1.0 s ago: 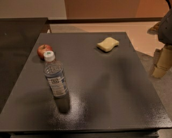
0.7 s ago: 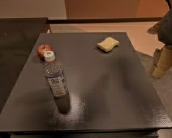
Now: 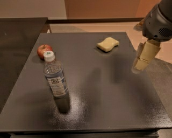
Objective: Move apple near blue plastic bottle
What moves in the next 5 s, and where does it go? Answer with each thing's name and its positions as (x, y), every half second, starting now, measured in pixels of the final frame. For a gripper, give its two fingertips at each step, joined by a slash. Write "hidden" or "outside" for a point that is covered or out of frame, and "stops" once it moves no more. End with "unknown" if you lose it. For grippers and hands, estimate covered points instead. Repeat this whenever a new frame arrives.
robot gripper: (136, 72)/(135, 29) (120, 64)/(121, 26) (106, 59)/(107, 23) (92, 57)/(94, 22) (78, 54)/(81, 21) (68, 55)/(72, 24) (59, 59)/(64, 29) (54, 61)/(59, 32) (48, 62)/(53, 36) (43, 62)/(48, 37) (41, 62)/(46, 39)

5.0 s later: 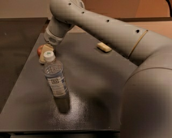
red apple: (45, 52) (45, 51) (49, 49) (54, 48) (59, 48) (63, 51) (67, 56) (70, 62) (72, 67) (72, 69) (72, 72)
robot gripper: (41, 62)/(46, 39) (42, 59)/(45, 43) (46, 56)/(48, 43) (52, 55)/(54, 41) (59, 56)/(59, 40) (64, 60)/(62, 43) (69, 65)/(64, 49) (72, 71)/(65, 54) (75, 76)/(67, 58) (78, 80)/(66, 56) (82, 84)/(65, 54)

